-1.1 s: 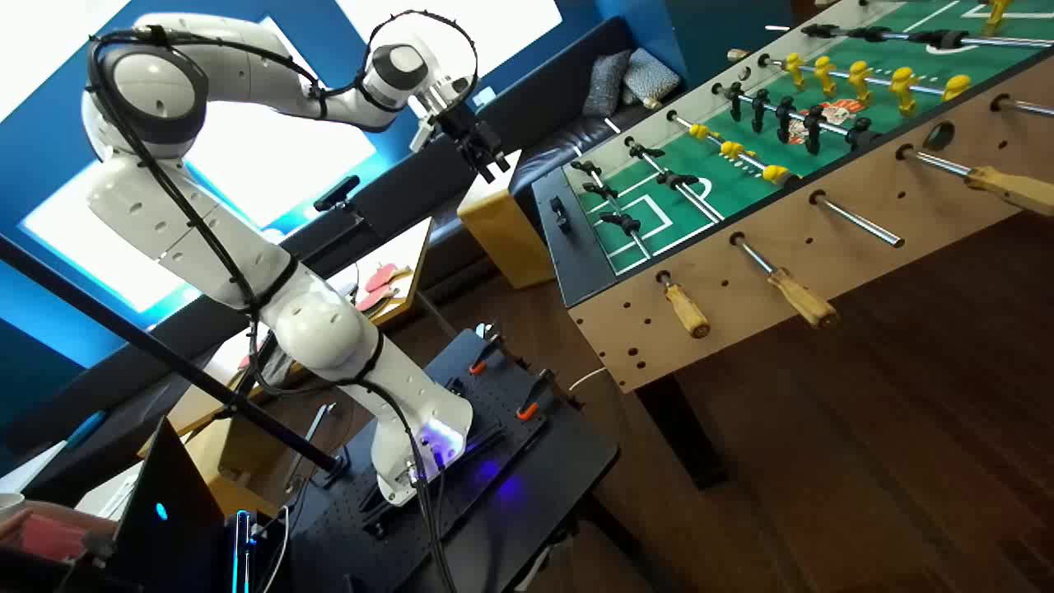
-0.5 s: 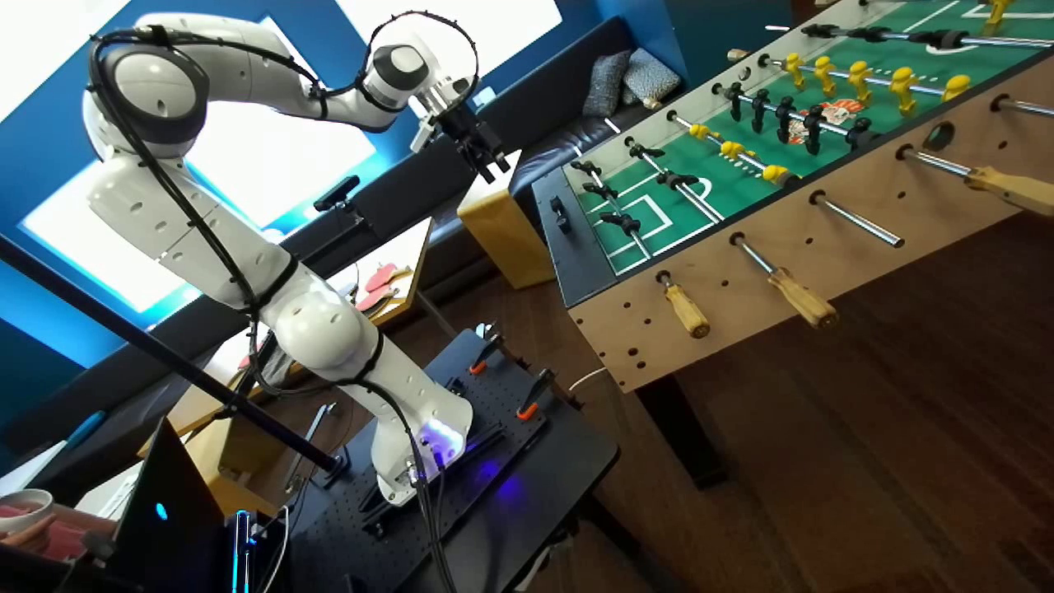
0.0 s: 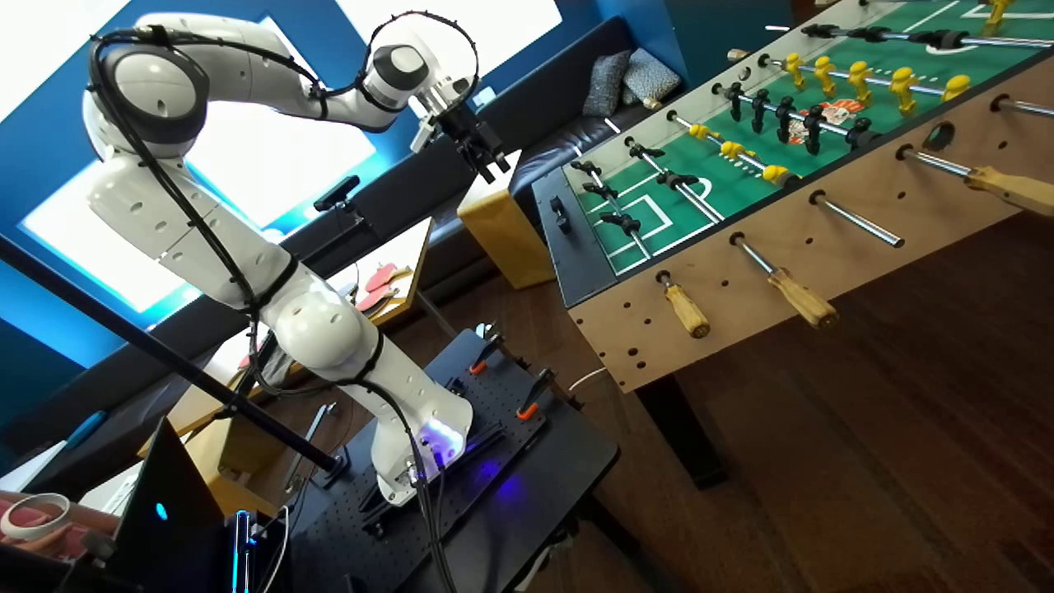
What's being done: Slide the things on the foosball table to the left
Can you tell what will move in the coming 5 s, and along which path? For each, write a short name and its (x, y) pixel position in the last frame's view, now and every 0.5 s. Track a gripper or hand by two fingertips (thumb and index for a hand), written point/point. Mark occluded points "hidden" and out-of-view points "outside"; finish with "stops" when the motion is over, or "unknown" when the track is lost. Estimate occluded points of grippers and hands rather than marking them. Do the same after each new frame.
white VR controller: (35, 525) (40, 525) (37, 529) (24, 524) (20, 521) (36, 528) (57, 530) (64, 530) (74, 528) (82, 525) (88, 520)
human hand: (33, 517)/(69, 525) (39, 517)/(75, 525) (37, 521)/(73, 529) (25, 519)/(58, 521) (21, 517)/(54, 516) (36, 523)/(71, 523) (58, 529)/(90, 525) (64, 531)/(95, 525) (72, 532)/(102, 525) (78, 529)/(110, 519) (81, 524)/(116, 511)
gripper: (507, 170)/(492, 181) (506, 182)/(493, 185) (520, 190)/(510, 184) (527, 194)/(519, 185) (536, 193)/(533, 187) (545, 199)/(545, 198) (553, 211)/(553, 211) stops

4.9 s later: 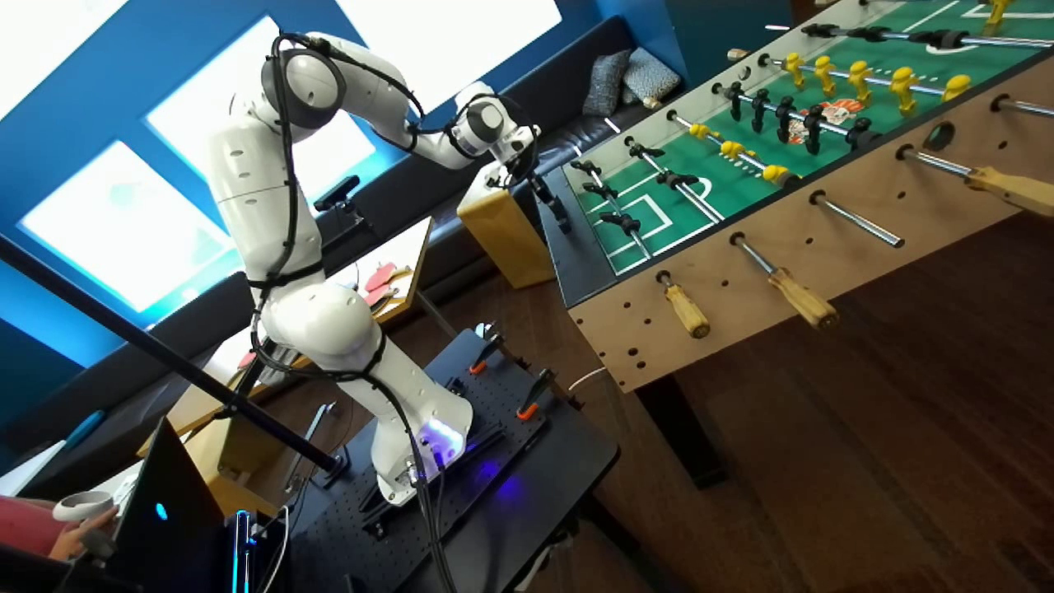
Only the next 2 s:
white VR controller: (87, 521) (90, 517) (77, 514) (26, 509) (0, 509)
human hand: (81, 524)/(115, 512) (83, 522)/(118, 505) (70, 518)/(107, 499) (26, 511)/(61, 495) (5, 511)/(31, 497)
gripper: (557, 210)/(557, 210) (554, 208)/(554, 208) (554, 206)/(554, 205) (552, 203)/(552, 203) (539, 189)/(539, 189)

